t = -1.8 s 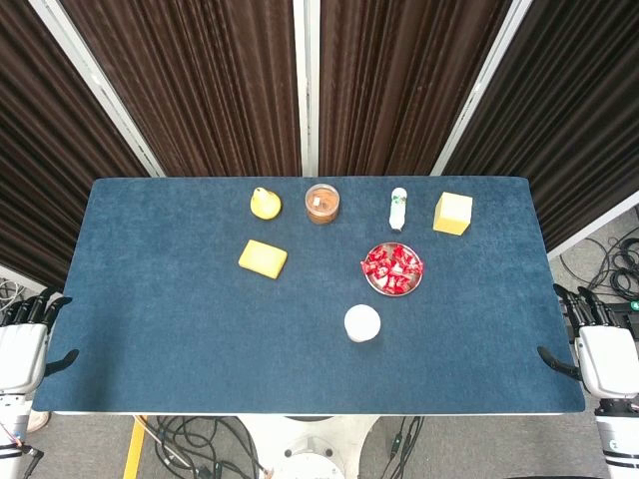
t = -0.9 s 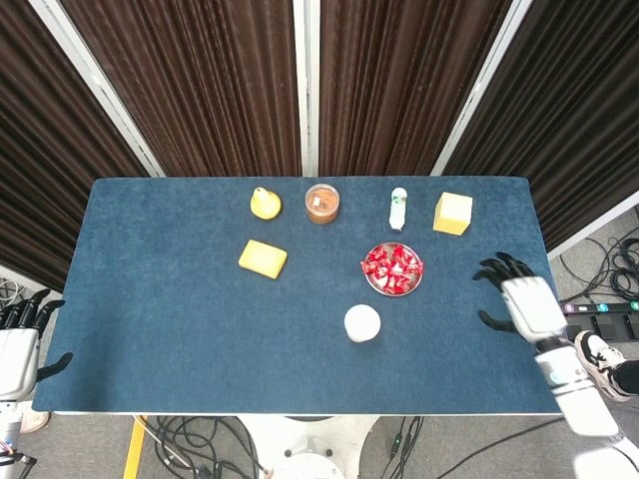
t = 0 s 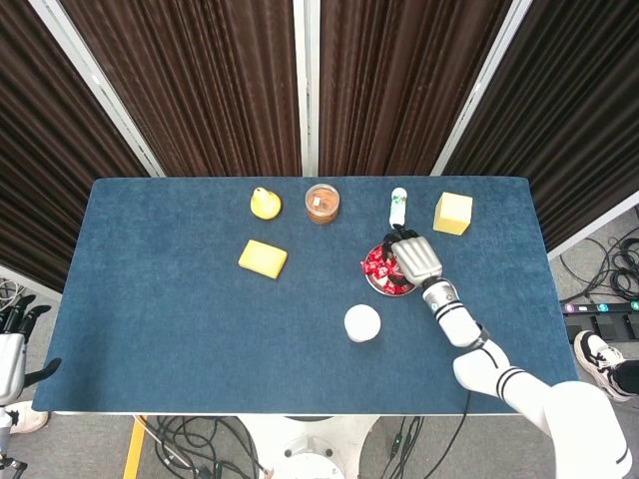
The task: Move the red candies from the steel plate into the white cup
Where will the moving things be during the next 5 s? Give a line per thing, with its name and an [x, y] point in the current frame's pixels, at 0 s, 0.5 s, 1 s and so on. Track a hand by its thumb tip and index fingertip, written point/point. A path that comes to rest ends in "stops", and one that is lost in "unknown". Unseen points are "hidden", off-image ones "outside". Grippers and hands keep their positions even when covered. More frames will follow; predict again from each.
red wrapped candy: [370, 266] [370, 269] [377, 269] [374, 276] [363, 303] [354, 324] stops
right robot hand: [390, 278]/[384, 256] [385, 277]/[380, 259] [384, 276]/[379, 259] [378, 282]/[369, 269] [370, 308]/[357, 295] [373, 312]/[358, 294] [404, 274]/[394, 252] [405, 267]/[396, 247] [401, 266]/[389, 248] stops

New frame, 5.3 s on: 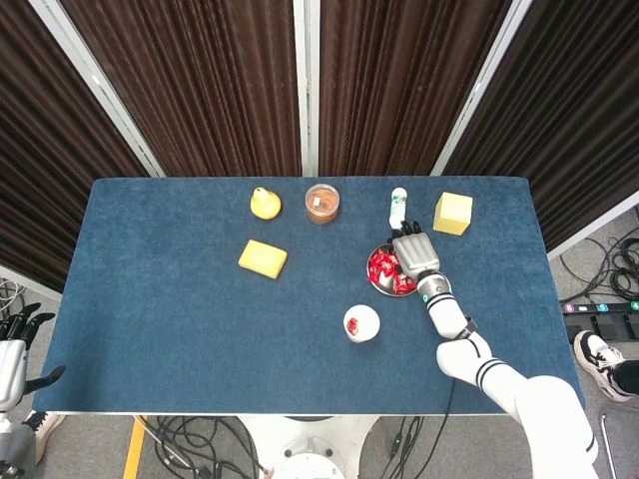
red wrapped candy: [394, 260] [394, 260] [387, 255] [364, 308] [358, 323] [362, 329] stops
red wrapped candy: [374, 272] [374, 272] [374, 272] [375, 272] [375, 271] [374, 273] [374, 273] [374, 275] [375, 276] [364, 281] [356, 311]
right robot hand: [399, 267]/[389, 250] [397, 265]/[389, 251] [386, 261]/[379, 249] [368, 314]/[356, 303] [371, 319]/[355, 304] [388, 289]/[374, 269] [383, 282]/[370, 264] [381, 282]/[370, 267] [382, 280]/[374, 267] [370, 285]/[361, 273] [363, 314]/[351, 303]

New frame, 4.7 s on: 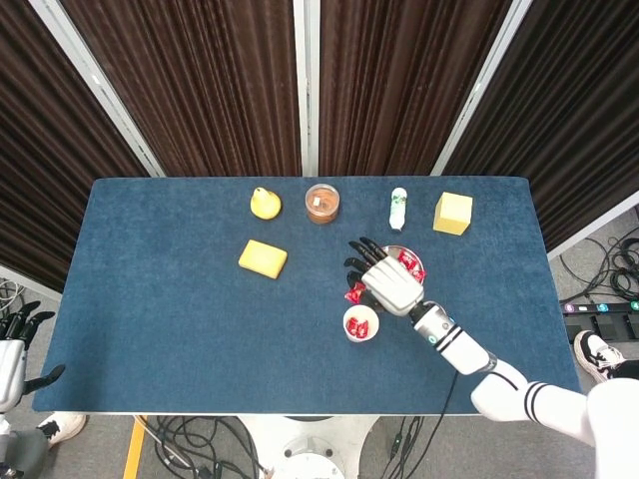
red wrapped candy: [355, 292] [356, 323] stops
red wrapped candy: hidden [397, 283] hidden [396, 286] [396, 286] [394, 286] [393, 287] [383, 286] [368, 303] [363, 320] [363, 324]
right robot hand: [360, 297]/[350, 285] [364, 325]/[351, 314] [375, 307]/[361, 292] [395, 286]/[383, 270] [403, 279]/[394, 265] [400, 284]/[389, 269] [398, 289]/[388, 273] [388, 290]/[378, 275] [373, 308]/[363, 295] [367, 318]/[350, 300] [388, 293]/[375, 272]

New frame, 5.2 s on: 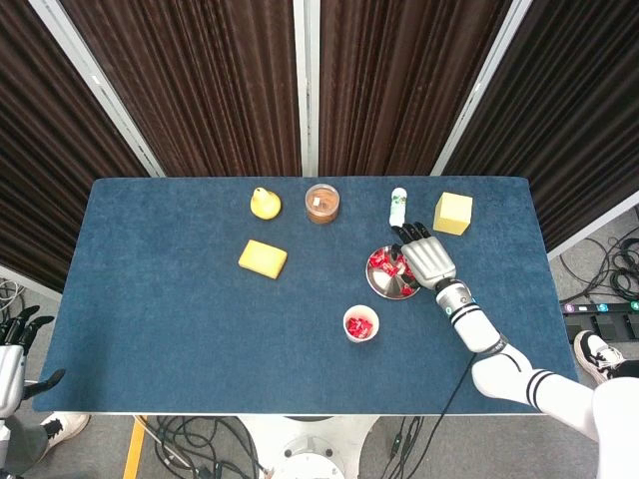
red wrapped candy: [389, 268] [389, 268] [388, 270] [385, 271] [379, 275] [368, 293] [368, 317] stops
left robot hand: [65, 370]/[54, 318] [63, 370]/[53, 318] [63, 371]/[52, 319] [62, 371]/[52, 320] [62, 371]/[51, 319] [67, 367]/[58, 315] [72, 368]/[65, 315] [74, 369]/[67, 316] [73, 370]/[66, 317] stops
right robot hand: [402, 276]/[393, 256] [398, 274]/[390, 255] [393, 278]/[385, 261] [390, 278]/[383, 263] [385, 280]/[377, 267] [374, 299]/[363, 287] [373, 320]/[359, 307] [385, 310]/[366, 285] [421, 300]/[410, 272] [417, 291]/[406, 267] [412, 288]/[401, 271]

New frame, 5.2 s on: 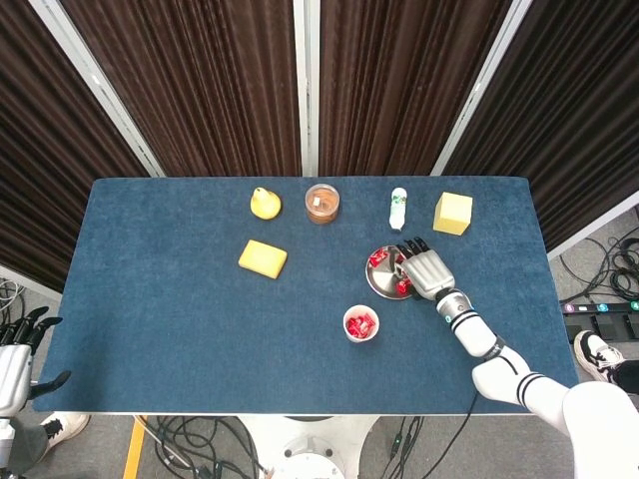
red wrapped candy: [403, 285] [400, 285] [389, 286] [367, 305] [356, 323] stops
right robot hand: [409, 288]/[398, 274] [406, 289]/[396, 275] [393, 287]/[385, 277] [370, 303]/[361, 296] [363, 319]/[350, 307] [386, 298]/[369, 275] [407, 269]/[396, 244] [390, 267]/[378, 245] [389, 271]/[377, 249] [390, 275]/[380, 257] [387, 274]/[378, 259]

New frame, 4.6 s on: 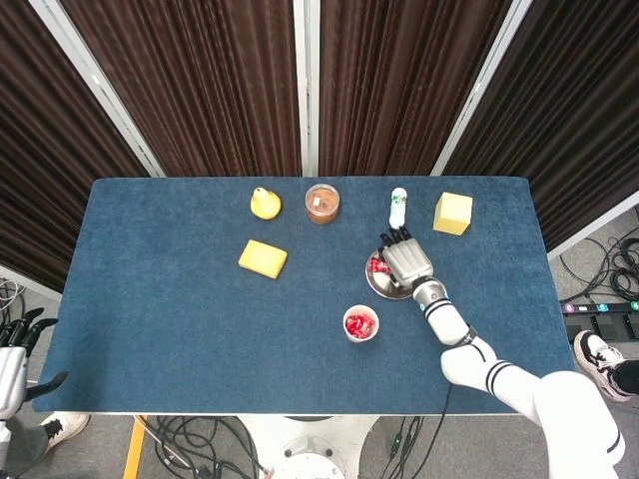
red wrapped candy: [379, 266] [379, 267] [367, 276] [359, 304] [360, 324] stops
red wrapped candy: hidden hidden [406, 258] [406, 259] [405, 259] [405, 259] [405, 259] [397, 260] [386, 261] [382, 264] [380, 266]
red wrapped candy: hidden hidden hidden [414, 273] [414, 273] [414, 273] [414, 273] [405, 274] [394, 276] stops
right robot hand: [390, 275]/[380, 258] [386, 274]/[378, 259] [374, 280]/[365, 268] [366, 306]/[356, 296] [370, 321]/[349, 302] [410, 281]/[399, 259] [418, 273]/[410, 252] [411, 271]/[403, 250] [399, 272]/[389, 253] [392, 272]/[383, 255] [388, 273]/[380, 257]

